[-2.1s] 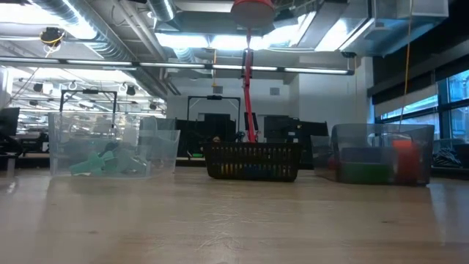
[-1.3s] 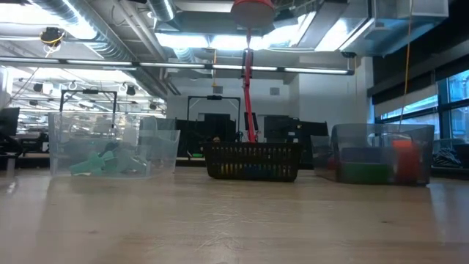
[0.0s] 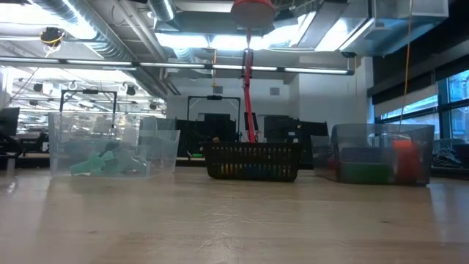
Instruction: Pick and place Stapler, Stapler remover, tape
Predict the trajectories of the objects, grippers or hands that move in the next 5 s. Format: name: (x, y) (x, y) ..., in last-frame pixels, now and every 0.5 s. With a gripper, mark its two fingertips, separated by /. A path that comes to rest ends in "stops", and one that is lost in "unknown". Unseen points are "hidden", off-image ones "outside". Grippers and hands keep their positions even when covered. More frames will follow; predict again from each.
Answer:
pale lilac staple remover: hidden hidden hidden hidden hidden hidden (152, 115) (143, 144) (137, 167) stops
robot's left gripper: outside (191, 5)/(192, 1) outside outside outside (202, 15)/(202, 14) (145, 126)/(144, 126) (126, 156)/(123, 157) (152, 80)/(141, 75) outside outside

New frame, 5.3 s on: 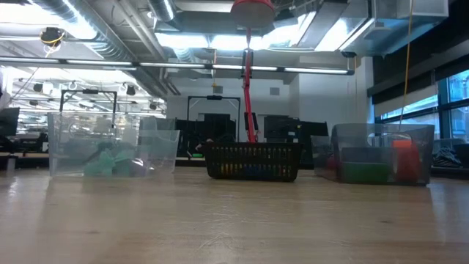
robot's left gripper: outside outside (123, 17)/(107, 1) (115, 37)/(91, 21) (118, 52)/(95, 39) stops
robot's right gripper: outside outside outside outside outside outside outside (331, 45)/(335, 46) (355, 65)/(358, 66) (359, 56)/(361, 58) (366, 54)/(366, 57)

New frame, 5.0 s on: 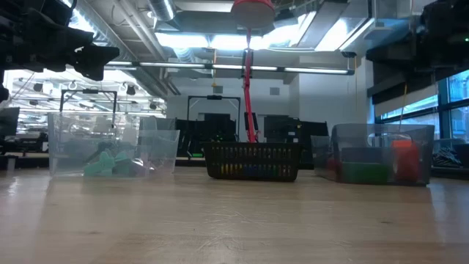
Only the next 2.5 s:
robot's right gripper: (366, 54)/(366, 57) (372, 82)/(370, 85) (363, 92)/(364, 93) stops

